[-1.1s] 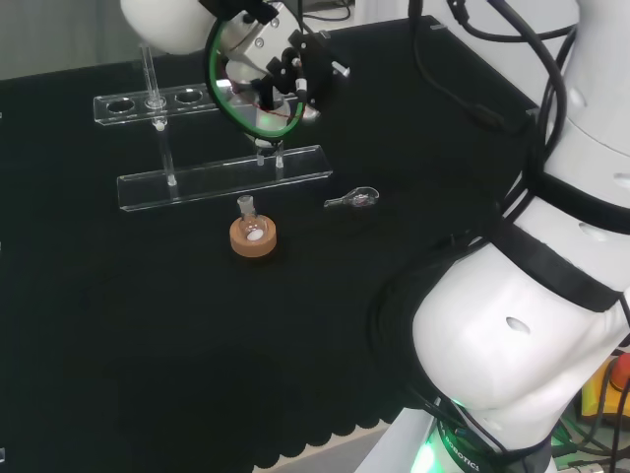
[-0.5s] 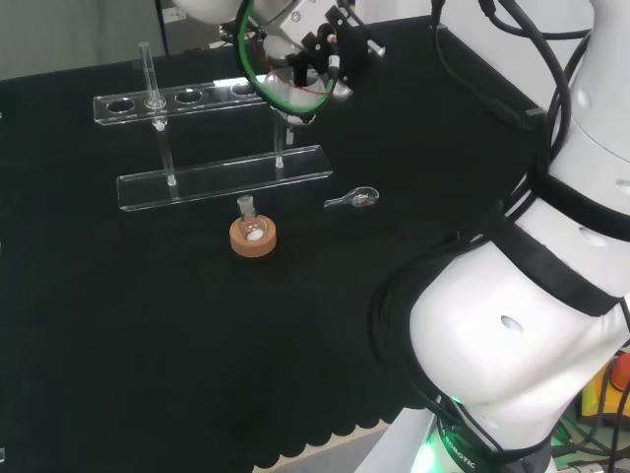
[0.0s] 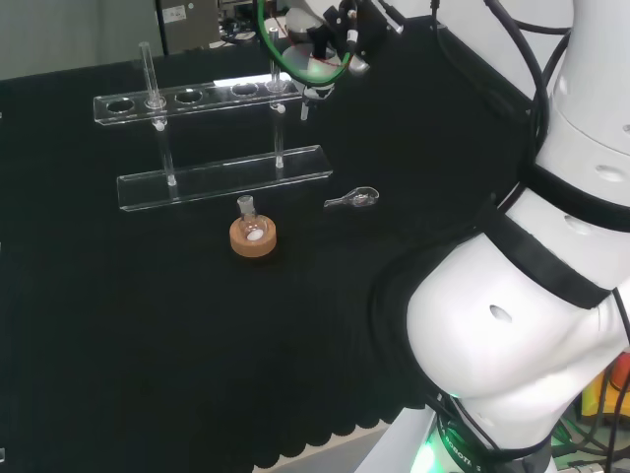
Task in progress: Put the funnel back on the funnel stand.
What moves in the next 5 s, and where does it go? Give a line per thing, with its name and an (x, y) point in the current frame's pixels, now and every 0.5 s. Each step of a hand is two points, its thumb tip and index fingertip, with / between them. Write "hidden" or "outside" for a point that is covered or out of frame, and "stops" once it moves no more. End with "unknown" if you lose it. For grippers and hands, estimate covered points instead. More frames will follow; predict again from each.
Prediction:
clear plastic funnel: (310, 76) (330, 53) (315, 42) (317, 38) (315, 42) (313, 45) (311, 49) (313, 53) (315, 57) (312, 62) (309, 68)
robot hand: (319, 57)/(316, 100) (339, 35)/(334, 77) (323, 26)/(317, 69) (325, 22)/(319, 64) (322, 25)/(317, 67) (320, 28)/(315, 70) (318, 31)/(314, 72) (320, 34)/(317, 73) (322, 37)/(319, 75) (326, 30)/(321, 70) (331, 21)/(323, 63)

